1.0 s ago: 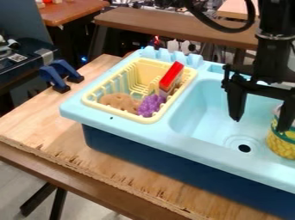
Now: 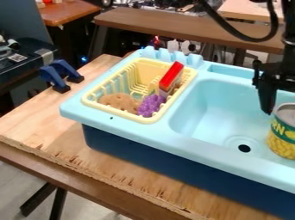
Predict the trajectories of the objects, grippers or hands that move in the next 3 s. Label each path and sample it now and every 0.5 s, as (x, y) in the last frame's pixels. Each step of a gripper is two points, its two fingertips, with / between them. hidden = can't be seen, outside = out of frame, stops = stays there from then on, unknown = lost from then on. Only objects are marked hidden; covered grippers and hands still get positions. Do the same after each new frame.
green and yellow corn can: (289, 131) (289, 131) (289, 131) (284, 131) (260, 126) (227, 113) (217, 113)
black robot gripper: (268, 114)/(293, 124) (273, 117)/(293, 127) (278, 119)/(293, 130) (277, 120)/(293, 131) (250, 115)/(287, 126) (218, 101)/(251, 111) (208, 91)/(243, 99)

